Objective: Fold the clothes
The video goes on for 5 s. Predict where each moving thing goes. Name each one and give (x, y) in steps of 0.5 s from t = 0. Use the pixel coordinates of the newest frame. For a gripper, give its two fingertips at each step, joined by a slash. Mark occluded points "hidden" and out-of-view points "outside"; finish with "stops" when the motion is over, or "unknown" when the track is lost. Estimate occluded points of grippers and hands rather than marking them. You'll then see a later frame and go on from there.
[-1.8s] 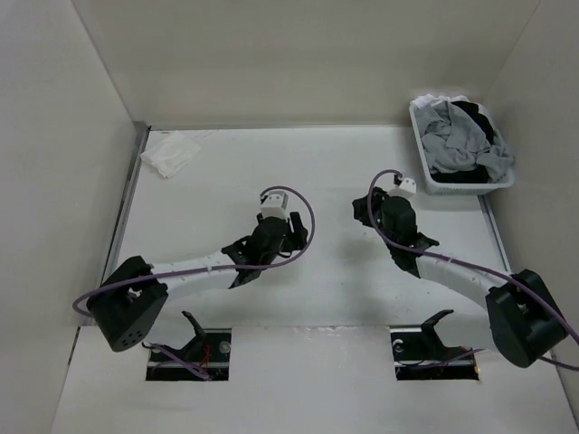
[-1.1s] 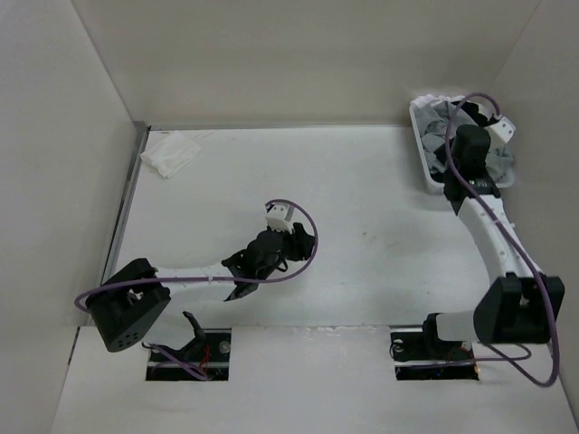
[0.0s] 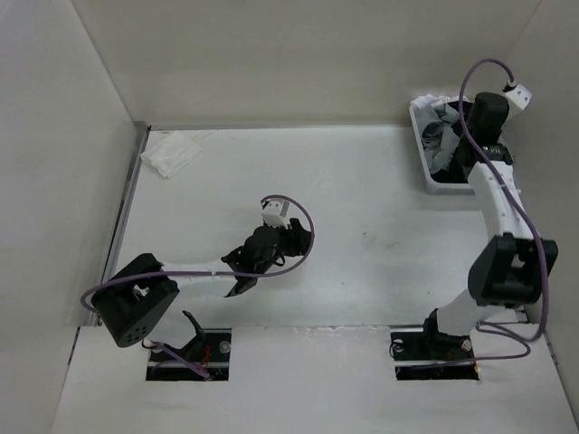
gray tank top: (457, 140) (402, 176) (348, 212) (310, 240) (287, 261) (285, 262) (285, 262) (293, 244) (300, 229) (308, 230) (309, 226)
robot's left gripper: (299, 231)/(313, 233) (271, 210)/(285, 209) (240, 210)/(252, 207) (242, 220)/(253, 216) (214, 217)/(223, 212) (213, 238)/(227, 230) (270, 216)/(291, 215) (294, 219)/(297, 219) (277, 183)/(280, 183) (244, 196)/(246, 198) (250, 208)/(255, 208)
robot's right gripper: (467, 119)/(467, 119) (419, 106)/(419, 106) (349, 128)/(349, 128) (329, 101)/(329, 101) (255, 199)/(256, 198) (330, 220)/(331, 220) (352, 222)/(364, 227) (356, 213)/(356, 213) (374, 156)/(374, 156) (394, 163)/(394, 163) (359, 120)/(359, 120)

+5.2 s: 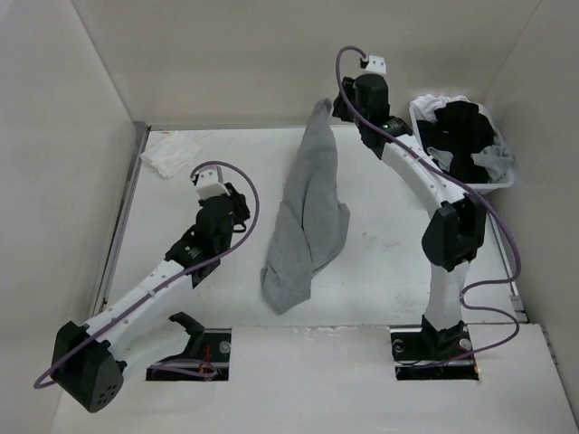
gray tank top: (306, 218) (309, 207) (309, 207) (309, 207) (303, 210) (306, 211) (330, 237) (335, 243) (328, 234) stops
robot's left gripper: (236, 198)/(244, 196) (304, 261)/(317, 267) (307, 266)/(314, 270) (307, 265)/(309, 266) (233, 231)/(235, 230) (215, 235)/(216, 233) (215, 242)/(217, 240) (218, 262)/(222, 258) (227, 238)/(238, 233) (230, 235)/(247, 229) (233, 234)/(249, 229)
robot's right gripper: (334, 102)/(344, 103) (352, 203)/(355, 204) (349, 227)/(357, 231) (344, 233)/(345, 234) (352, 214)/(352, 214) (370, 174)/(370, 174) (377, 164)/(377, 164) (353, 154)/(358, 157) (350, 231)/(351, 231) (351, 254)/(356, 255) (349, 260)/(352, 261)

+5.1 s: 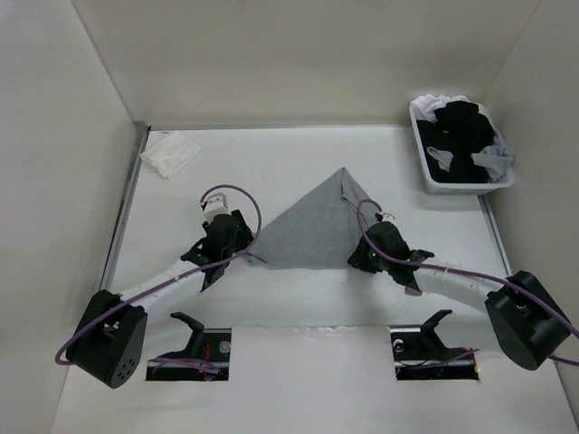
gray tank top: (327, 233) (327, 233) (333, 230) (347, 227) (343, 250) (343, 250) (343, 250) (338, 247) (325, 228) (317, 207) (318, 211)
robot's left gripper: (233, 234)/(249, 229) (234, 234)/(249, 230) (228, 225)/(242, 219) (209, 210)/(221, 203) (246, 233)/(259, 229) (267, 208)/(279, 206) (275, 206)/(285, 205) (277, 205)/(279, 204) (216, 161)/(219, 160) (143, 106)/(145, 104) (234, 107)/(237, 106)
robot's right gripper: (349, 260)/(352, 261) (350, 263)/(350, 263) (329, 166)/(329, 166) (339, 211)/(339, 211) (352, 284)/(352, 284) (353, 280)/(353, 280) (349, 280)/(349, 280) (349, 277)/(349, 277) (385, 194)/(385, 194) (505, 84)/(505, 84) (402, 78)/(402, 78)

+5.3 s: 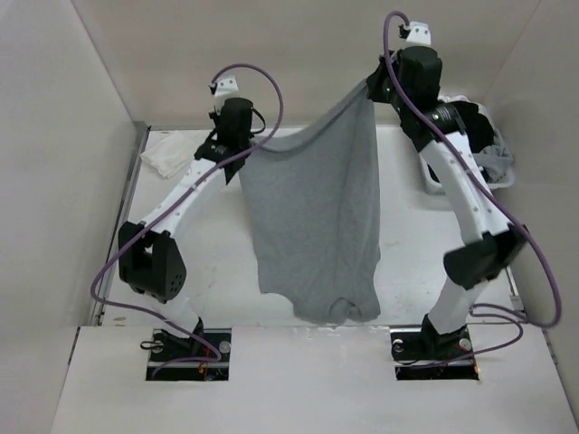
gray tank top: (318, 213) (299, 96) (303, 157) (304, 187) (302, 191) (301, 195) (291, 84) (296, 162) (293, 218) (294, 220) (298, 199)
robot's left gripper: (233, 123)/(236, 123) (154, 1)/outside (208, 160)/(211, 159) (197, 184)/(200, 183) (176, 95)/(180, 94) (223, 77)/(226, 76) (151, 7)/(154, 5) (205, 188)/(208, 187) (202, 246)/(205, 244) (219, 171)/(221, 170) (226, 131)/(235, 125)
robot's right gripper: (369, 77)/(369, 77) outside (376, 184)/(376, 184) (401, 219)/(401, 219) (455, 92)/(455, 92) (347, 60)/(347, 60) outside (364, 206)/(364, 206) (357, 296)/(357, 296) (364, 190)/(364, 190) (363, 131)/(371, 136)

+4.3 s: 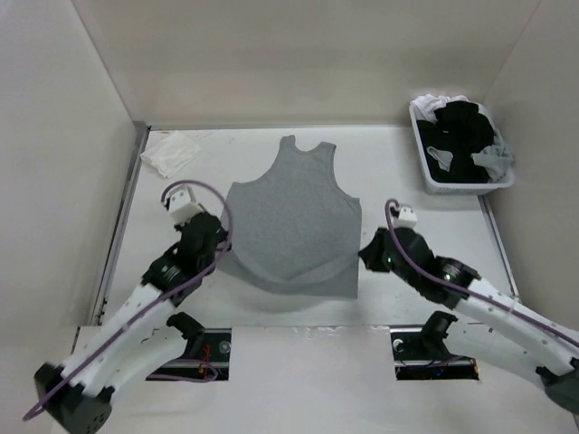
gray tank top: (293, 227) (297, 206) (300, 185) (300, 183) (300, 183) (299, 189) (291, 214) (284, 240) (280, 256) (285, 238) (290, 221)
robot's left gripper: (213, 218)/(216, 216) (229, 119)/(233, 117) (216, 182)/(225, 176) (220, 215)/(227, 206) (224, 209)/(226, 206) (223, 209)/(225, 207) (220, 207)/(221, 205) (156, 173)/(157, 172) (198, 183)/(200, 181) (220, 155)/(221, 153) (214, 185)/(215, 183)
robot's right gripper: (359, 252)/(359, 252) (369, 132)/(369, 132) (362, 178)/(363, 178) (354, 227)/(356, 228) (359, 232)/(365, 236) (358, 226)/(361, 229) (360, 223)/(360, 223) (403, 199)/(403, 199) (370, 188)/(370, 188) (357, 155)/(357, 155) (366, 187)/(366, 187)

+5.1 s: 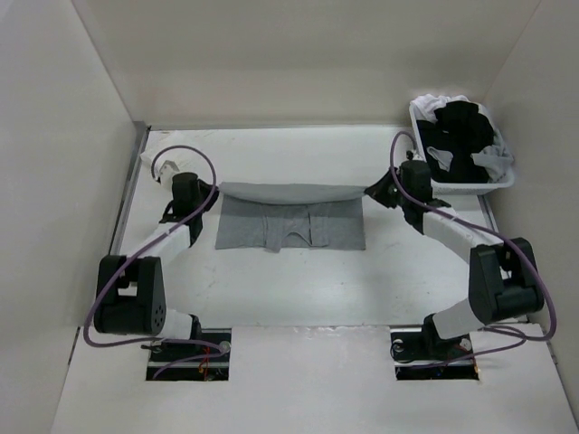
gray tank top: (291, 217) (292, 223) (294, 229) (298, 232) (301, 232) (310, 232) (307, 232) (303, 232) stops
robot's left gripper: (214, 188)/(215, 186) (208, 214)/(209, 212) (203, 246)/(207, 241) (238, 230)/(243, 226) (262, 226)/(267, 224) (268, 221)/(276, 218) (230, 214)/(237, 210) (256, 227)/(264, 223) (279, 244)/(284, 241) (268, 240)/(275, 236) (232, 221)/(247, 215)
robot's right gripper: (366, 190)/(366, 190) (367, 226)/(367, 226) (373, 247)/(377, 250) (367, 233)/(376, 240) (373, 230)/(373, 230) (362, 196)/(362, 196) (275, 218)/(276, 218) (298, 215)/(298, 215) (322, 211)/(322, 211) (327, 202)/(328, 203) (365, 181)/(372, 184)

